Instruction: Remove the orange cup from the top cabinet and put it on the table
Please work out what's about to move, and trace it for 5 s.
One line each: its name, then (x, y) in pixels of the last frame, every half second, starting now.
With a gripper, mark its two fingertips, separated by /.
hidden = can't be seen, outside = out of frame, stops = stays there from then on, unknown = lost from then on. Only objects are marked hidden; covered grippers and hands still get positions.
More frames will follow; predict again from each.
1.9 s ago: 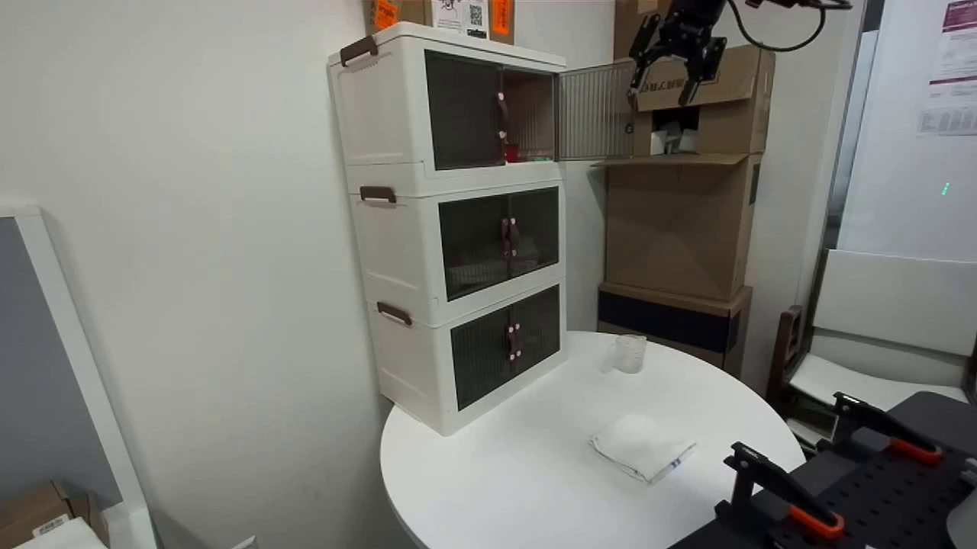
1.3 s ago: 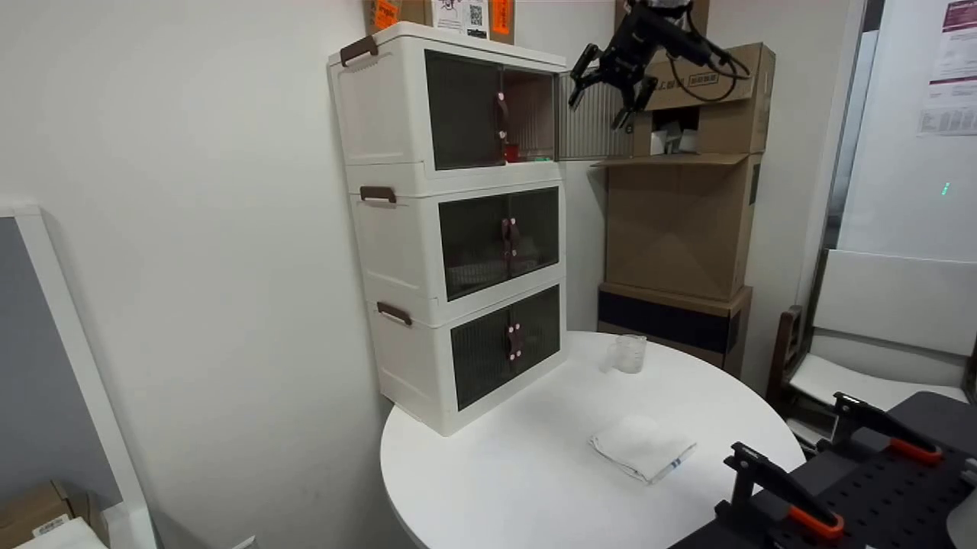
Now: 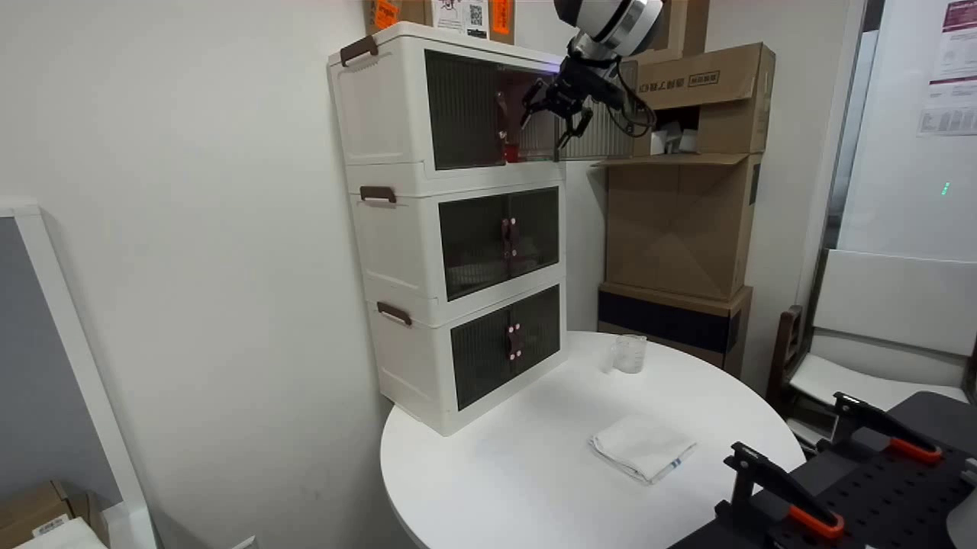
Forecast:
red-orange cup: (505, 157) (505, 157) (505, 157) (505, 157) (505, 157) (505, 157) (502, 156) (501, 154) (509, 147) (519, 140) (533, 134)
gripper: (557, 148)/(524, 131) (538, 154)/(506, 136) (529, 156)/(498, 139) (529, 153)/(498, 138) (527, 158)/(497, 144) (522, 165)/(494, 153) (508, 164)/(497, 160) (505, 161)/(500, 159) (507, 158)/(503, 156) (516, 142)/(511, 140) (535, 131)/(530, 129)

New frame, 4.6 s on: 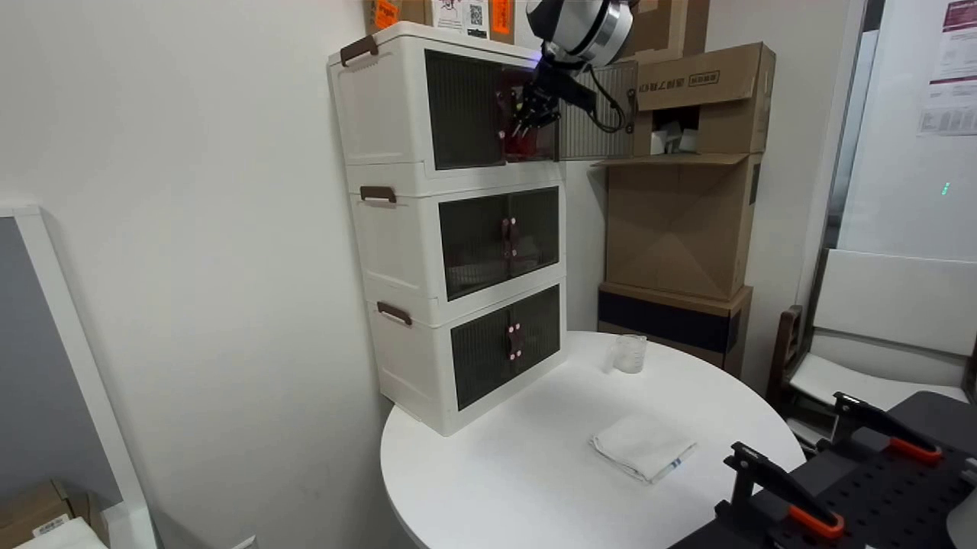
red-orange cup: (521, 139) (536, 133) (574, 142) (603, 211) (632, 270) (650, 307) (657, 327) (666, 350) (676, 375) stops
gripper: (519, 138)/(514, 136) (540, 133)/(534, 131) (575, 144)/(569, 142) (602, 211)/(596, 209) (628, 274)/(621, 272) (645, 315)/(640, 314) (648, 331)/(642, 330) (660, 354)/(655, 352) (668, 382)/(662, 381) (665, 378)/(647, 374) (656, 357)/(620, 347)

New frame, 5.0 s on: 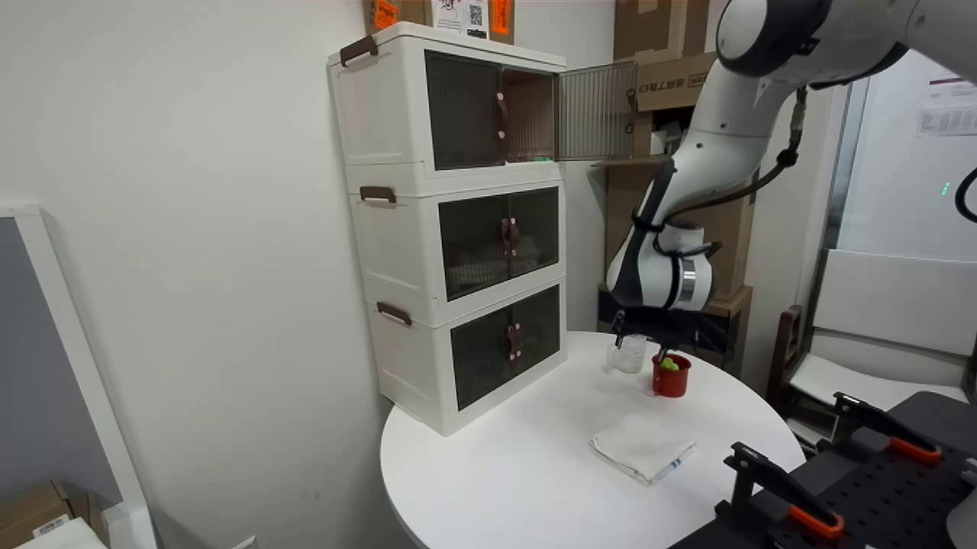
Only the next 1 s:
gripper: (656, 357)/(620, 347) (642, 312)/(602, 301) (659, 258)/(614, 252)

